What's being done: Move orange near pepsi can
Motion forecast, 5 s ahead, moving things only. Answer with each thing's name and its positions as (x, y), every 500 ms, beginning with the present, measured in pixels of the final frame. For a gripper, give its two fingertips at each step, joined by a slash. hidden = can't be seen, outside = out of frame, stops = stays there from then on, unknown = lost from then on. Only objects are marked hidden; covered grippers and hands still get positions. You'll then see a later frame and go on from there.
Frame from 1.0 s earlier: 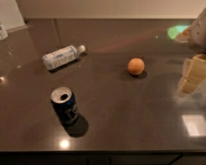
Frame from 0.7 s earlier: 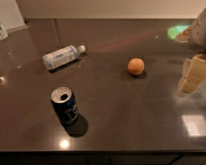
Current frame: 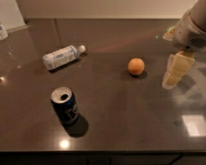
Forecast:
orange: (136, 67) (136, 67) (136, 67) (136, 67) (136, 67) (136, 67) (135, 67) (130, 69) (121, 77) (113, 88) (105, 95)
robot gripper: (166, 87)/(164, 38) (156, 82)/(156, 39) (149, 80)/(151, 42) (143, 80)/(147, 45) (138, 80)/(143, 48) (135, 76)/(138, 57) (132, 74)/(135, 59) (128, 78)/(130, 61) (120, 87)/(120, 68) (113, 98)/(111, 78) (105, 106)/(101, 85)

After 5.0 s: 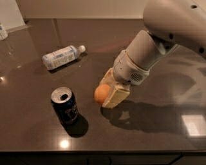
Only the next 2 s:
orange: (105, 95) (100, 98) (98, 100) (99, 102) (98, 102)
robot gripper: (105, 106)/(101, 85) (100, 109)/(97, 87) (97, 111)/(94, 90) (100, 116)/(95, 88) (106, 127)/(95, 77)

